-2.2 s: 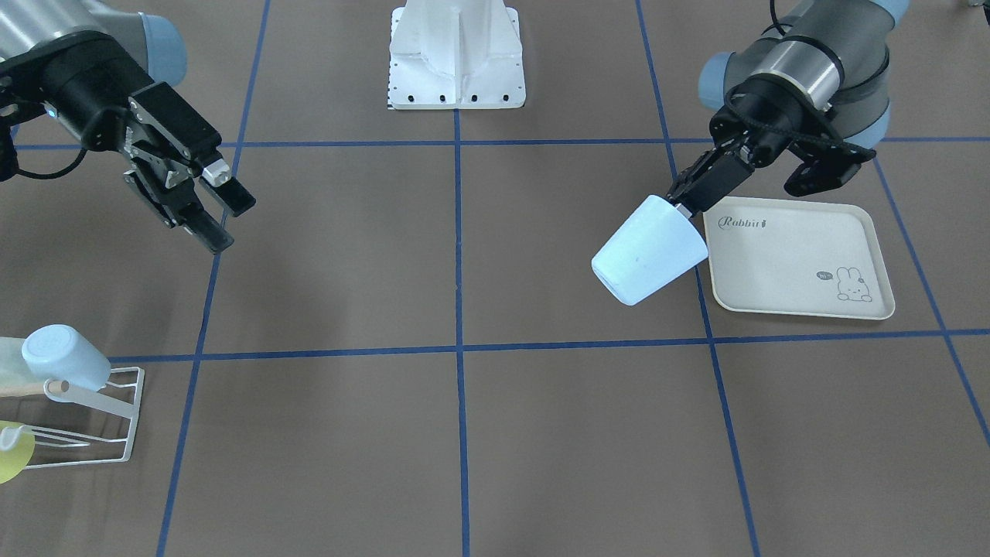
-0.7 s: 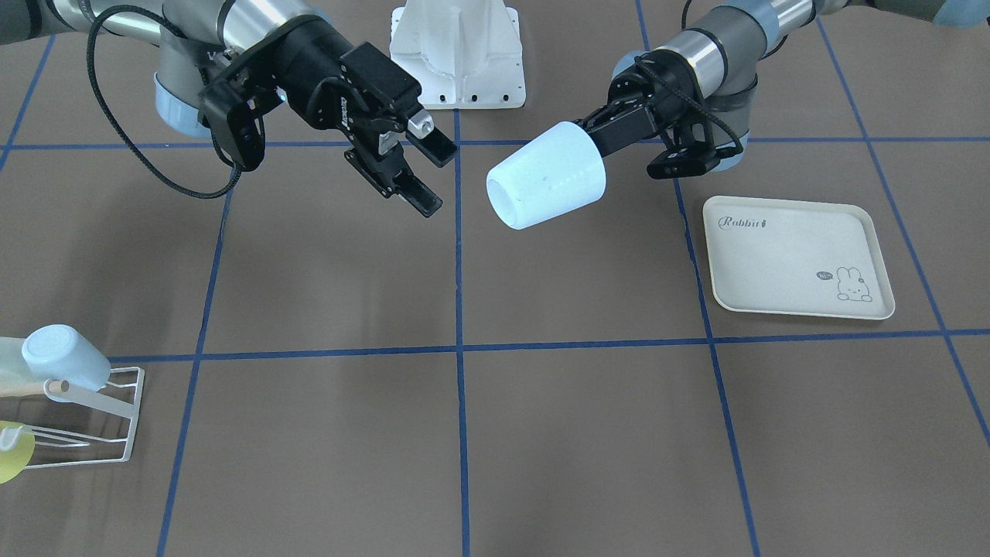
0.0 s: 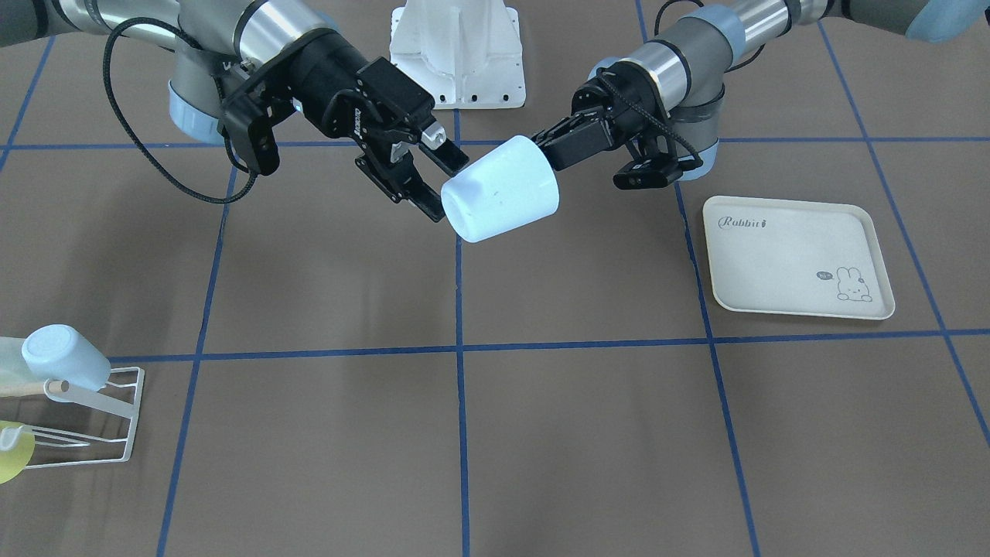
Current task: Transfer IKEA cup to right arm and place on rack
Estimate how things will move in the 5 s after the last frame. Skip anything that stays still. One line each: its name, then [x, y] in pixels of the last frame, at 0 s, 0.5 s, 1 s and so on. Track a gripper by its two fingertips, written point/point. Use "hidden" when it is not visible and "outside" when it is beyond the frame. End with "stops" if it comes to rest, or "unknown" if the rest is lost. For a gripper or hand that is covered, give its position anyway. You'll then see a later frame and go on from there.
light blue cup: [501, 190] [475, 184] [454, 179] [452, 179] [455, 178] [438, 186] [321, 255] [164, 349] [42, 403] [8, 418] [5, 431]
robot's left gripper: [503, 184]/[504, 184] [480, 180]/[481, 179] [460, 174]/[461, 174] [458, 175]/[459, 175] [456, 177]/[470, 173] [470, 172]/[504, 158] [532, 157]/[565, 130] [599, 163]/[624, 130] [654, 179]/[668, 144] [695, 183]/[700, 147] [699, 184]/[704, 150]
robot's right gripper: [462, 170]/[445, 214] [464, 175]/[446, 218] [465, 179]/[447, 221] [469, 191]/[456, 222] [471, 189]/[457, 221] [459, 193]/[447, 226] [361, 254]/[354, 283] [170, 375]/[144, 385] [36, 430]/outside outside outside

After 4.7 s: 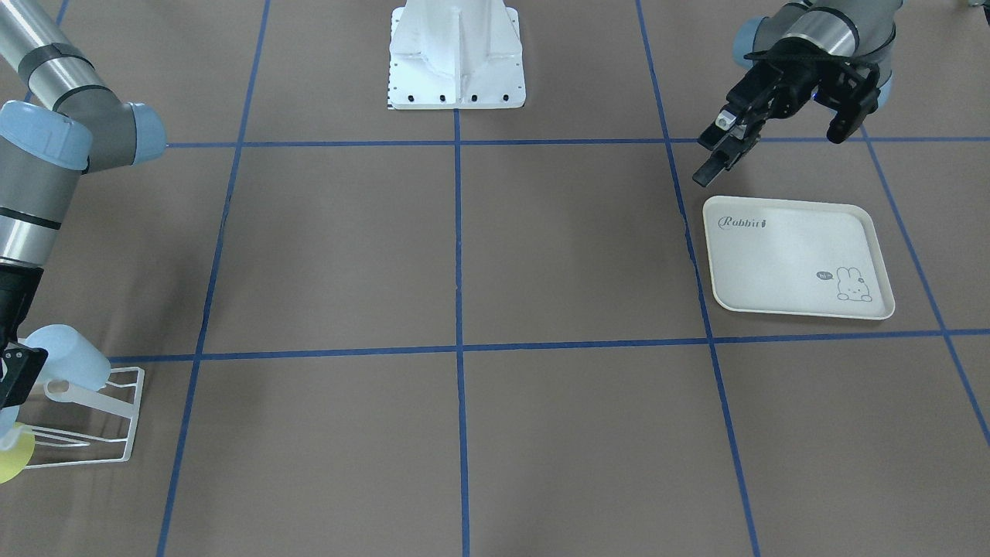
light blue cup: [3, 422] [7, 435] [9, 441] [11, 441] [12, 441] [14, 440] [25, 441] [47, 445] stops
robot's left gripper: [698, 183]/[703, 148] [700, 185]/[705, 151] [701, 187]/[705, 154] [700, 187]/[704, 154] [699, 187]/[703, 154] [699, 187]/[703, 154] [697, 186]/[701, 152] [695, 185]/[699, 152] [718, 185]/[716, 150] [799, 201]/[780, 166] [929, 240]/[868, 217]
robot's right gripper: outside outside outside [8, 475]/outside [9, 472]/outside [16, 469]/outside [20, 464]/outside [35, 452]/outside [3, 458]/outside outside outside

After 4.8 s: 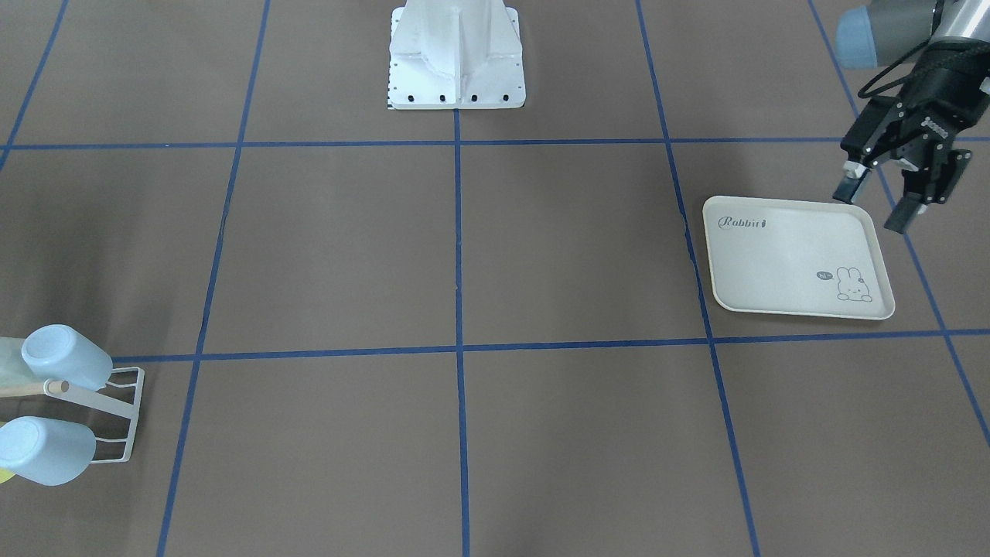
robot's left gripper: [890, 230]/[842, 202] outside/[914, 226] outside/[963, 223] outside/[972, 237] outside/[977, 228] outside outside outside outside stops

